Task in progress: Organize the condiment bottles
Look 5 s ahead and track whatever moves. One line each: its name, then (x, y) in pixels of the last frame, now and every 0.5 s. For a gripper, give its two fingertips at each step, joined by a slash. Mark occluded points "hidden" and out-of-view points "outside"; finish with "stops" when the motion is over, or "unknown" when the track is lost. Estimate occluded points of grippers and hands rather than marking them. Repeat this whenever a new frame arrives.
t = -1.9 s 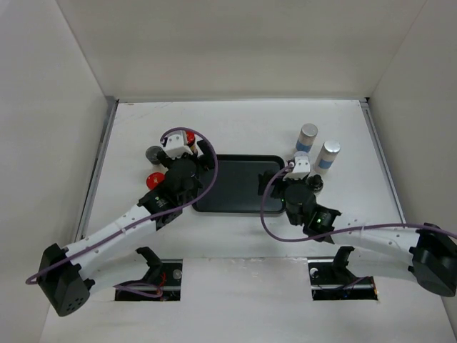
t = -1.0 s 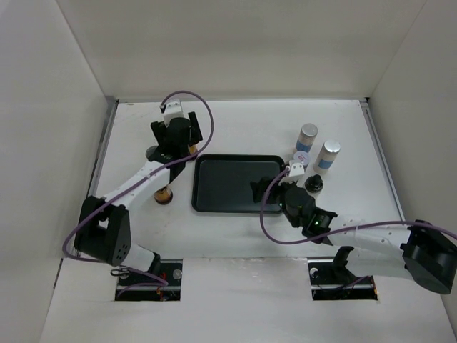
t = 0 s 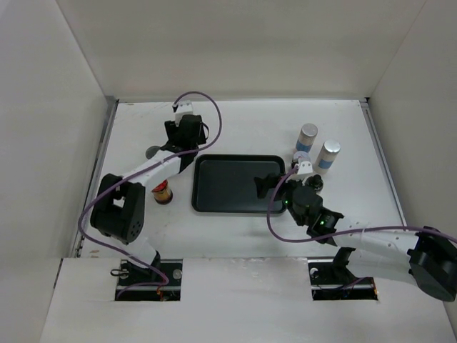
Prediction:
red-lidded sauce jar: hidden (207, 143) hidden (211, 159) stops
red-lidded sauce jar: (160, 189) (160, 189) (160, 189) (160, 189) hidden hidden hidden (209, 188) stops
robot's left gripper: (179, 136)/(196, 133) (199, 139)/(217, 138) (201, 153)/(223, 153) (168, 142)/(197, 134) (139, 187)/(165, 175) (148, 189)/(165, 181) (192, 184)/(211, 183) (196, 180)/(222, 178) (147, 163)/(171, 150) (146, 156)/(164, 146) (160, 135)/(177, 128)

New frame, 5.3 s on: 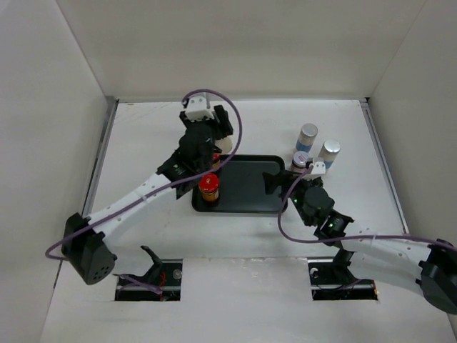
grey-capped spice grinder: (221, 139) hidden hidden hidden (236, 160) stops
black-capped spice bottle: (311, 190) hidden hidden hidden hidden hidden (311, 190) (271, 188) (239, 193) stops
robot's left gripper: (206, 114)/(225, 112) (233, 144)/(249, 146) (230, 147)/(245, 148) (228, 145)/(253, 146) (215, 128)/(243, 127) (152, 169)/(175, 155) (156, 178)/(177, 164) stops
robot's right gripper: (264, 172)/(286, 171) (270, 171)/(291, 172) (271, 171)/(292, 171) (273, 170)/(293, 171) (279, 167)/(300, 170) (306, 171)/(330, 179) (304, 177)/(320, 182) (259, 172)/(277, 171) (228, 186)/(244, 181) (265, 149)/(289, 151) (287, 159)/(311, 163)

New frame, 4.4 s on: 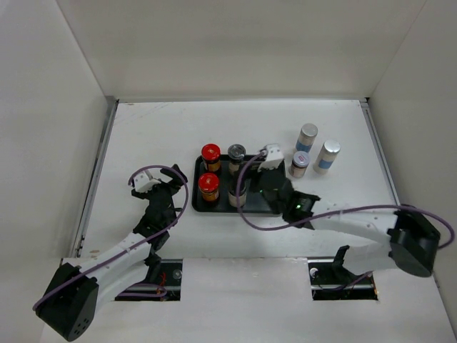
short white-lidded jar: (299, 164) hidden hidden hidden (260, 166) stops
tall blue-labelled shaker: (306, 140) (306, 140) (306, 140) (306, 140) (306, 140) (305, 140) (299, 138) (294, 137) (282, 145) (276, 162) (276, 161)
robot's right gripper: (236, 171)/(260, 166) (288, 158)/(312, 162) (296, 156)/(312, 160) (266, 157)/(283, 157) (251, 150)/(275, 150) (303, 110)/(327, 117) (299, 126)/(319, 131) (301, 132)/(317, 135) (273, 142)/(289, 142) (266, 154)/(290, 155) (323, 127)/(347, 138)

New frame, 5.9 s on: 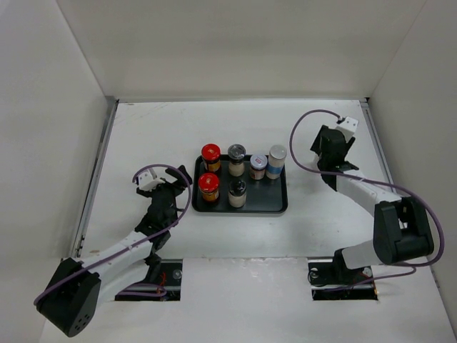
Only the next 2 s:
tall blue-labelled shaker: (323, 153) (297, 174) (272, 188) stops
robot's left gripper: (161, 177)/(182, 165) (162, 178)/(183, 166) (159, 177)/(180, 165) (158, 169)/(181, 156) (167, 162)/(191, 151)
robot's right gripper: (321, 140)/(337, 147) (296, 161)/(314, 164) (263, 178)/(280, 176) (275, 161)/(299, 162) (299, 159)/(320, 167)

